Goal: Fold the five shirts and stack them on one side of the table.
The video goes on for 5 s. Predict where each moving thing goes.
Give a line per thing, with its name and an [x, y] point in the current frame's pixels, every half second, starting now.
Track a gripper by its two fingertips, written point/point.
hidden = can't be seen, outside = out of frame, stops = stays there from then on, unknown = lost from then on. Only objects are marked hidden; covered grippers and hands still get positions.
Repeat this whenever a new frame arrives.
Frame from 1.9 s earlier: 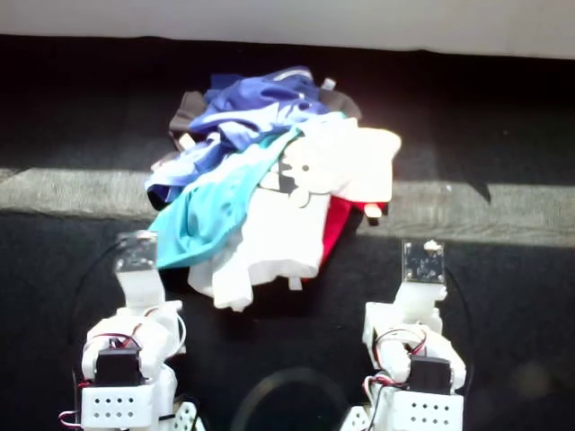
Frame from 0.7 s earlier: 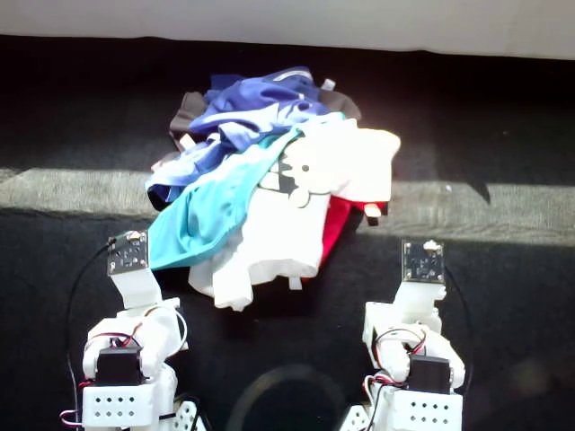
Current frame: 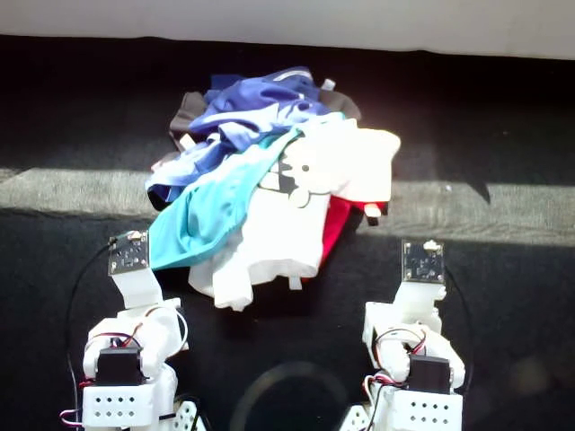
white printed shirt: [289, 208] [289, 208] [289, 208] [289, 208] [289, 208] [260, 208] [186, 207] [112, 205] [31, 213] [4, 229] [6, 220]
turquoise shirt: [221, 199] [221, 199] [222, 198] [224, 196] [224, 196] [208, 191] [170, 181] [131, 170] [66, 171] [38, 199] [36, 205]
red shirt: [319, 211] [319, 211] [319, 211] [319, 211] [319, 211] [297, 213] [243, 218] [190, 223] [107, 224] [51, 217] [43, 215]
blue shirt: [241, 128] [241, 128] [241, 128] [241, 128] [241, 128] [238, 127] [231, 123] [224, 119] [219, 128] [220, 137] [220, 138]
dark gray printed shirt: [255, 140] [255, 140] [255, 140] [255, 140] [255, 140] [254, 140] [253, 141] [251, 142] [247, 144] [243, 148] [243, 148]
left gripper: [165, 297]/[158, 299] [176, 296]/[169, 296] [191, 264]/[183, 268] [206, 233]/[197, 240] [249, 224]/[225, 219] [275, 219]/[243, 207] outside outside outside outside outside

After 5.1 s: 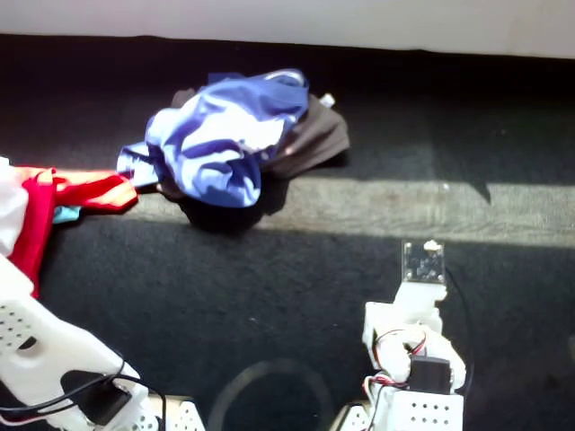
white printed shirt: [7, 217] [31, 235] [38, 230] [38, 230] [38, 239] stops
turquoise shirt: [36, 205] [4, 215] [4, 215] [4, 215] hidden hidden hidden hidden hidden hidden hidden
red shirt: [43, 215] [70, 199] stops
blue shirt: [220, 138] [220, 138] [227, 140] [162, 133] [44, 157] [32, 162] stops
left gripper: outside [135, 127]/[93, 127] [205, 148]/[191, 146] [77, 131]/[70, 133] outside outside outside [62, 126]/[42, 129] [229, 134]/[197, 128] [300, 146]/[274, 136] [297, 139]/[289, 136]
right gripper: [395, 304]/[402, 304] [395, 304]/[402, 304] [395, 304]/[402, 304] [395, 304]/[402, 304] [395, 304]/[402, 304] [395, 304]/[402, 304] [394, 297]/[402, 298] [393, 270]/[401, 272] [418, 252]/[425, 254] [452, 232]/[460, 233] [453, 237]/[461, 239]

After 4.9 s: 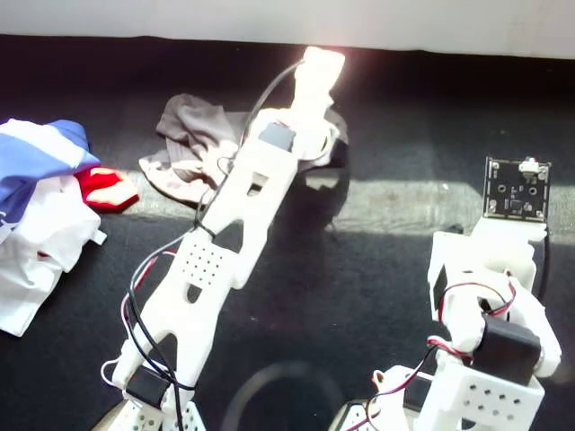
dark gray printed shirt: [243, 148] [235, 143] [219, 149] [203, 155] [187, 162] [200, 159] [247, 147] [301, 140] [301, 205] [309, 230] [313, 241]
left gripper: [305, 144]/[297, 140] [263, 121]/[256, 119] [207, 151]/[200, 150] [150, 182]/[143, 180] [93, 212]/[87, 210] [109, 201]/[102, 199] [151, 154]/[145, 153] [188, 121]/[181, 119] [193, 214]/[186, 211] [186, 248]/[159, 241] [211, 275]/[179, 263]
right gripper: [455, 235]/[463, 237] [445, 244]/[453, 246] [386, 212]/[394, 212] [328, 180]/[335, 179] [270, 148]/[277, 145] [297, 133]/[304, 131] [362, 108]/[369, 107] [428, 79]/[436, 80] [410, 207]/[418, 207] [406, 261]/[420, 263] [402, 281]/[420, 283]

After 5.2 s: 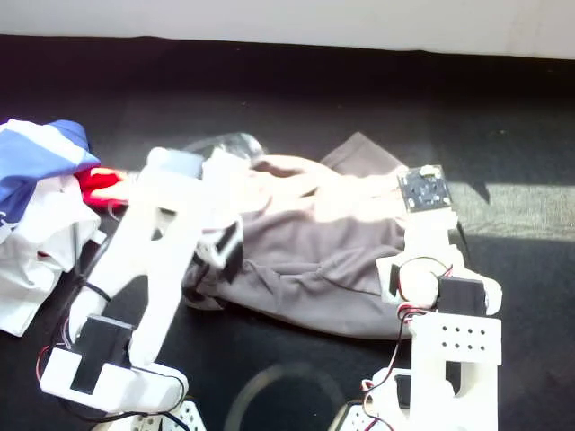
dark gray printed shirt: [313, 241] [313, 241] [313, 241] [313, 241] [311, 241] [304, 239] [300, 239] [299, 241] [299, 243] [297, 241] [295, 233]
left gripper: [230, 284]/[199, 269] [212, 297]/[190, 285] [203, 296]/[187, 287] [193, 295]/[184, 290] [172, 274]/[166, 270] [145, 277]/[138, 274] [135, 293]/[128, 289] [134, 284]/[127, 281] [133, 276]/[126, 273] [132, 271]/[126, 268] [132, 271]/[126, 268]
right gripper: [401, 280]/[420, 282] [401, 280]/[420, 282] [401, 280]/[420, 282] [401, 280]/[420, 282] [399, 280]/[420, 282] [355, 247]/[382, 244] [357, 265]/[374, 261] [352, 275]/[366, 272] [348, 286]/[358, 282] [353, 275]/[361, 272] [372, 235]/[380, 233]

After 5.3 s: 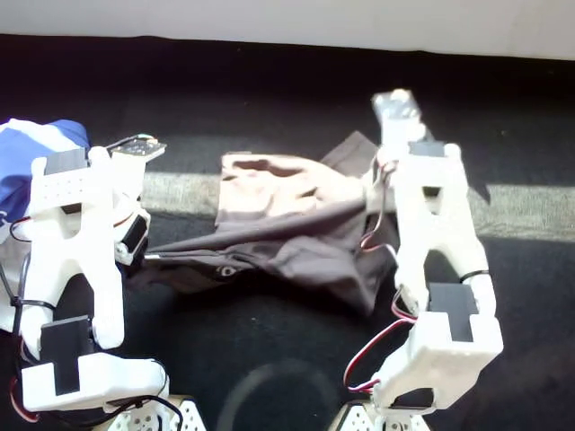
dark gray printed shirt: [293, 228] [295, 226] [295, 228] [295, 229] [295, 229] [295, 229] [295, 229] [311, 202] [329, 175] [332, 179] [332, 201]
left gripper: [132, 271]/[126, 268] [132, 271]/[126, 268] [132, 271]/[126, 268] [132, 271]/[126, 268] [132, 271]/[126, 268] [132, 271]/[126, 268] [132, 271]/[126, 268] [142, 212]/[136, 209] [144, 153]/[136, 151] [107, 156]/[98, 154] [101, 156]/[92, 154]
right gripper: [384, 210]/[392, 209] [395, 199]/[403, 199] [354, 248]/[370, 243] [321, 290]/[345, 280] [327, 304]/[350, 293] [338, 311]/[347, 306] [342, 301]/[350, 297] [412, 218]/[422, 216] [499, 135]/[509, 134] [566, 135]/[573, 132] [567, 188]/[573, 185]

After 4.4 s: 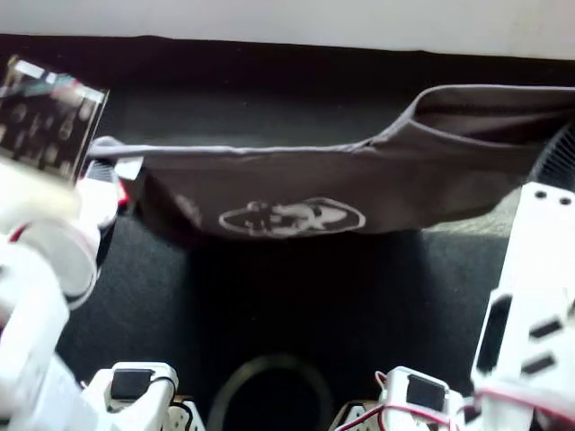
dark gray printed shirt: [332, 175] [332, 197] [333, 223] [339, 255] [345, 238] [339, 239] [327, 233] [312, 178] [300, 195] [295, 215] [297, 224]
left gripper: [108, 156]/[100, 154] [102, 156]/[93, 154] [90, 160]/[80, 156] [70, 171]/[58, 162] [96, 163]/[86, 157] [66, 177]/[52, 165] [87, 145]/[76, 137] [148, 98]/[140, 96] [175, 120]/[168, 117] [180, 150]/[173, 147] [173, 202]/[166, 199]
right gripper: [566, 124]/[573, 121] [567, 177]/[573, 175] [568, 220]/[573, 217] outside outside outside [559, 126]/[567, 125] [509, 22]/[521, 22] [441, 72]/[449, 72] [410, 137]/[418, 137] [411, 187]/[419, 187]

